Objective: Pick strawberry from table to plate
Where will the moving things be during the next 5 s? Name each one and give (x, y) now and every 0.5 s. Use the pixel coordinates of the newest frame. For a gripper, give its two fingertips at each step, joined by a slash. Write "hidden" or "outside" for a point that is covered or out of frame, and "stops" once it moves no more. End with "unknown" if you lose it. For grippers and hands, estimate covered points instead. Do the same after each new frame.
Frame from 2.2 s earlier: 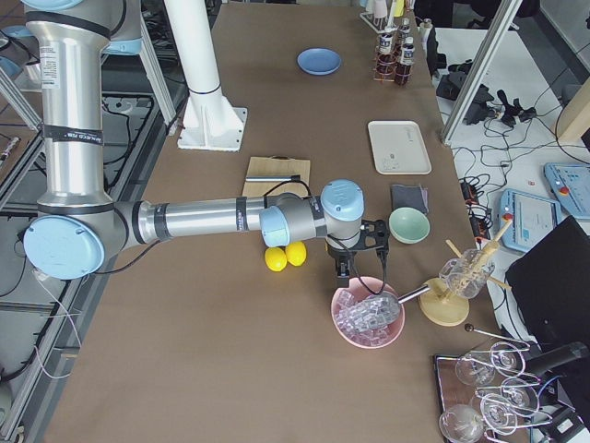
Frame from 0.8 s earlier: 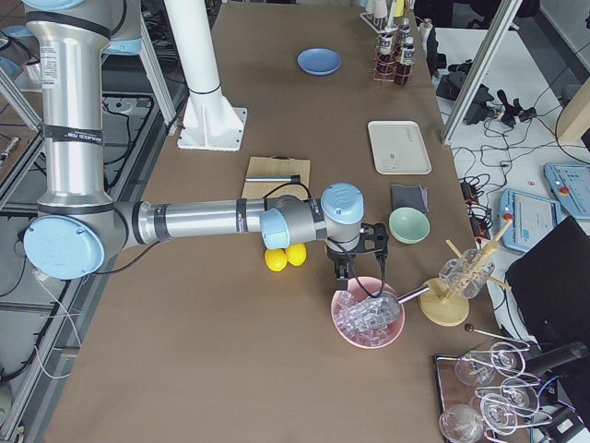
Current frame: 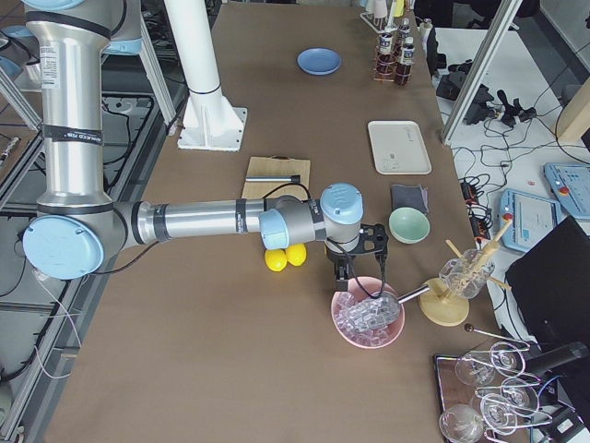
blue plate: (319, 61) (319, 61) (319, 61) (319, 61) (319, 61) (319, 61) (319, 61) (319, 62) (318, 62) (319, 70) (323, 88)
right gripper (near arm): (342, 291)/(342, 283) (341, 290)/(341, 283) (337, 284)/(337, 278) (333, 276)/(333, 270) stops
left gripper (far arm): outside outside outside outside (318, 24)/(318, 21) (321, 35)/(321, 32) (325, 48)/(325, 45) (323, 52)/(323, 48) (320, 54)/(320, 50) (319, 61)/(319, 58) (322, 77)/(322, 73)

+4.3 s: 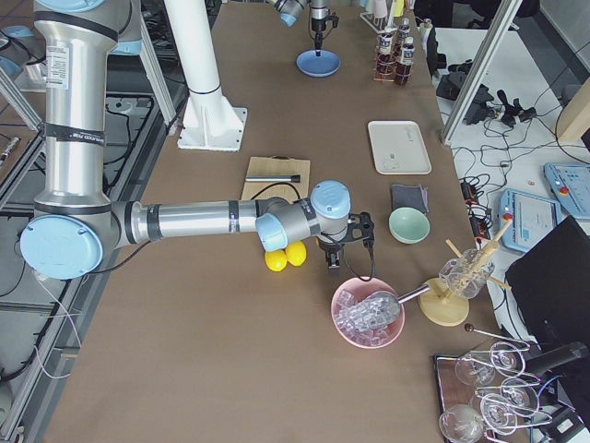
blue plate: (318, 63) (322, 81) (325, 100) (325, 115) (321, 127) (320, 131) stops
right gripper (near arm): (334, 274)/(334, 269) (333, 276)/(333, 270) (331, 277)/(331, 272) (331, 278)/(331, 272) (332, 277)/(332, 271) (333, 275)/(333, 270) (338, 263)/(337, 257) (344, 245)/(344, 240) (351, 228)/(350, 223) (352, 223)/(351, 217) (351, 223)/(349, 217)
left gripper (far arm): (318, 55)/(318, 52) (321, 71)/(321, 67) (324, 86)/(324, 83) (323, 100)/(323, 96) (320, 112)/(320, 108) (320, 116)/(320, 112) (324, 110)/(324, 106) (329, 100)/(329, 96) (335, 91)/(335, 87) (336, 87)/(336, 83) (336, 86)/(336, 82)

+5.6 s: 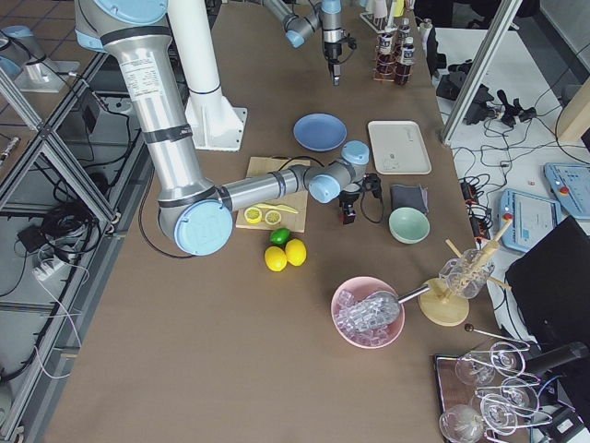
red strawberry: (344, 218) (344, 218) (342, 199) (340, 178) (338, 158) (328, 147) (317, 139) (307, 131) (311, 133) (314, 134) (318, 136)
right gripper (near arm): (349, 223)/(348, 217) (349, 226)/(346, 219) (346, 207)/(343, 200) (344, 184)/(341, 179) (341, 162)/(338, 159) (332, 152)/(328, 148) (320, 143)/(317, 140) (310, 135)/(306, 132) (316, 136)/(313, 133) (322, 138)/(319, 134) (328, 139)/(325, 136)
left gripper (far arm): (336, 85)/(336, 81) (336, 85)/(336, 81) (334, 76)/(334, 72) (332, 65)/(332, 61) (330, 54)/(330, 51) (331, 44)/(331, 41) (333, 34)/(333, 31) (335, 25)/(335, 22) stops

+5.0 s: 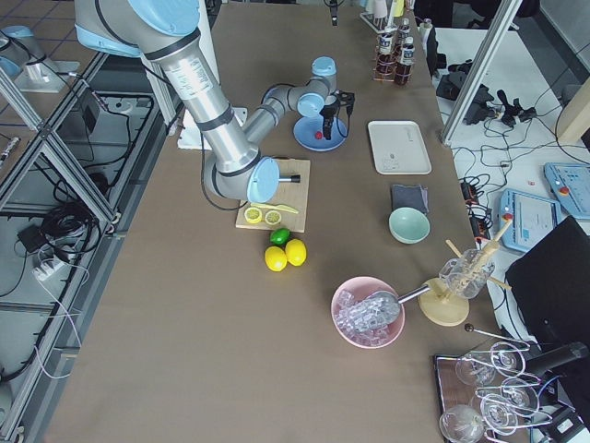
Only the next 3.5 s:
right gripper (near arm): (328, 139)/(325, 136) (358, 187)/(354, 183) (387, 235)/(382, 230) (387, 267)/(383, 261) (378, 294)/(376, 286) (375, 300)/(374, 291) stops

